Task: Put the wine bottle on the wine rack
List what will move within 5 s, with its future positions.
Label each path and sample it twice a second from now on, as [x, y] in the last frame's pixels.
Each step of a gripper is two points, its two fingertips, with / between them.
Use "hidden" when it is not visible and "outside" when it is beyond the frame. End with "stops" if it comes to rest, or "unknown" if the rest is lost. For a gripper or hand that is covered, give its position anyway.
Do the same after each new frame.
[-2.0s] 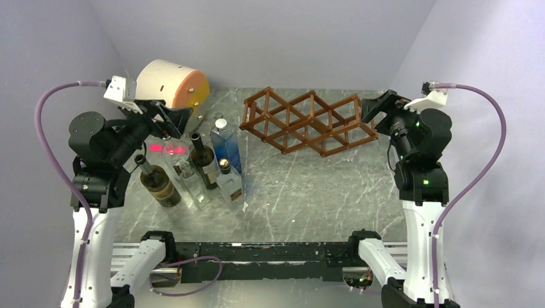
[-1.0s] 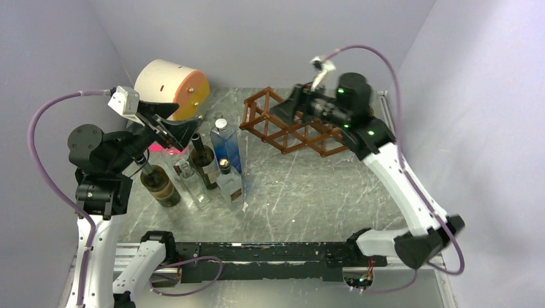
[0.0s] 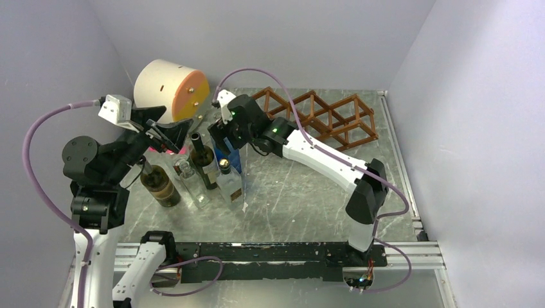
blue square glass bottle: [227, 151] [235, 153] [254, 157] [280, 162] [283, 157] [286, 152] [290, 145] [293, 140] [297, 125] [279, 114] [272, 124]
robot's left gripper: [165, 106]/[190, 117] [167, 110]/[191, 123] [202, 112]/[215, 129] [236, 117]/[248, 135] [268, 134]/[278, 157] [278, 139]/[286, 165] [281, 141]/[287, 162] [285, 137]/[290, 156] [285, 118]/[290, 138] [266, 97]/[271, 117] [268, 108]/[269, 126]
robot's right gripper: [217, 146]/[234, 132] [220, 144]/[233, 133] [253, 149]/[268, 140] [278, 147]/[296, 143] [288, 141]/[306, 140] [296, 136]/[313, 136] [300, 135]/[316, 135] [303, 133]/[319, 134] [317, 128]/[336, 127] [334, 116]/[354, 112] [283, 127]/[310, 118]

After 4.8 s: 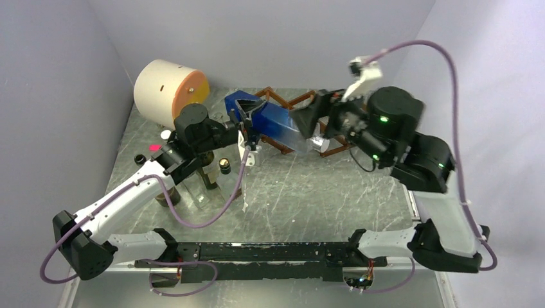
blue square glass bottle: [272, 122] [270, 130] [272, 132] [274, 134] [278, 131] [293, 133] [300, 155] [300, 172] [298, 168] [297, 165] [297, 162]
robot's left gripper: [267, 103]/[269, 122] [270, 113]/[269, 129] [274, 115]/[271, 130] [274, 117]/[271, 133] [273, 107]/[272, 132] [262, 92]/[272, 122] [231, 91]/[255, 113] [229, 111]/[251, 128] [233, 118]/[255, 133] [238, 121]/[260, 135] [252, 110]/[274, 121]
robot's right gripper: [292, 111]/[319, 105] [280, 147]/[305, 135] [280, 155]/[301, 144] [281, 156]/[299, 147] [283, 153]/[301, 145] [298, 147]/[317, 140] [304, 177]/[321, 169] [301, 187]/[318, 181] [298, 185]/[314, 180] stops

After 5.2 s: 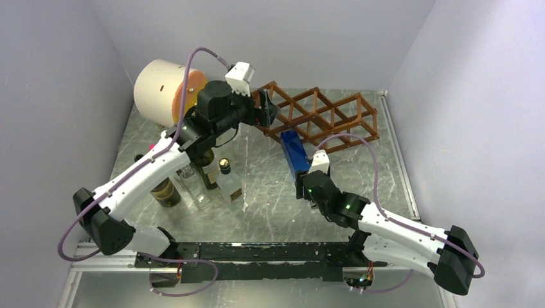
blue square glass bottle: [298, 162] [308, 160] [307, 159] [307, 158] [302, 156] [296, 152] [296, 151] [295, 148] [292, 143] [285, 135] [279, 126]
wooden lattice wine rack: [313, 117] [323, 117] [322, 116] [320, 116] [312, 113] [303, 110] [298, 108] stops
robot's left gripper: [256, 102]/[279, 109] [268, 96]/[286, 98] [279, 102]/[287, 102] [275, 103]/[276, 103] [269, 104]/[270, 104] [262, 102]/[263, 102] [252, 98]/[258, 96] [249, 95]/[259, 92] [242, 87]/[254, 87] [231, 91]/[245, 91] [230, 95]/[244, 96]
robot's right gripper: [298, 181]/[314, 178] [305, 178]/[321, 176] [304, 177]/[320, 176] [304, 173]/[319, 172] [300, 171]/[314, 169] [295, 164]/[309, 161] [295, 164]/[309, 161] [297, 165]/[310, 163] [291, 158]/[304, 158] [285, 152]/[297, 152] [279, 142]/[290, 144]

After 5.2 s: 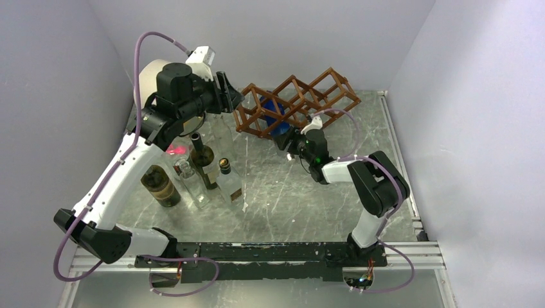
clear bottle with gold cap: [231, 185] [231, 185] [231, 185] [231, 185] [231, 185] [231, 185] [231, 185] [231, 185] [231, 185] [249, 174] [264, 161]
robot's left gripper: [229, 96]/[243, 97] [227, 97]/[241, 99] [221, 96]/[237, 99] [214, 99]/[232, 102] [207, 121]/[227, 129] [189, 112]/[212, 123] [171, 102]/[196, 112] [166, 105]/[191, 112] [172, 109]/[197, 116] [194, 123]/[215, 130] [229, 142]/[244, 155]
robot's right gripper: [276, 137]/[287, 139] [274, 132]/[286, 135] [276, 126]/[293, 130] [285, 122]/[302, 126] [296, 135]/[315, 137] [259, 159]/[273, 147] [220, 171]/[237, 155] [219, 170]/[230, 160] [219, 167]/[225, 161] [239, 161]/[245, 156] [268, 130]/[275, 126]

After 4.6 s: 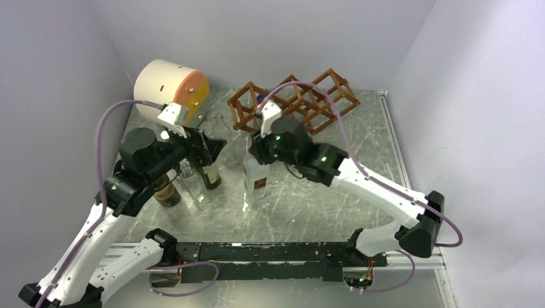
clear bottle with gold cap: [256, 170] [266, 157] [265, 155] [265, 152] [269, 151] [274, 146] [282, 137] [280, 127] [279, 128] [279, 127] [285, 124]
robot's left gripper: [204, 131]/[225, 140] [236, 144]/[249, 159] [250, 148]/[260, 169] [255, 148]/[265, 170] [266, 154]/[272, 172] [271, 140]/[274, 160] [270, 121]/[272, 141] [273, 110]/[272, 126] [275, 109]/[273, 124] [273, 108]/[271, 124] [269, 104]/[271, 126]
robot's right gripper: [251, 149]/[258, 144] [268, 129]/[275, 126] [265, 128]/[272, 125] [264, 126]/[271, 123] [273, 131]/[280, 127] [287, 123]/[303, 111] [295, 114]/[317, 106] [279, 133]/[301, 120] [275, 141]/[295, 128] [273, 139]/[291, 129] [279, 136]/[298, 127]

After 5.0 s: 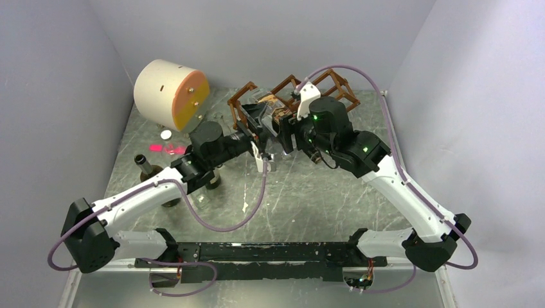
clear bottle with gold cap: [285, 123] [297, 117] [317, 137] [328, 148] [325, 149] [323, 149] [322, 148] [321, 146] [317, 144] [313, 140] [310, 130]
robot's left gripper: [268, 104]/[271, 126] [252, 87]/[268, 115] [236, 103]/[261, 119] [252, 123]/[275, 131] [261, 138]/[281, 146] [263, 139]/[282, 148] [266, 140]/[284, 150] [268, 141]/[285, 151] [268, 140]/[285, 151] [269, 139]/[285, 150] [265, 134]/[283, 146]
robot's right gripper: [280, 136]/[299, 127] [295, 134]/[316, 127] [312, 150]/[333, 146] [324, 160]/[344, 161] [319, 161]/[336, 163] [315, 155]/[332, 157] [314, 155]/[331, 157] [312, 152]/[329, 154] [305, 151]/[321, 152] [304, 145]/[319, 148] [300, 134]/[313, 139]

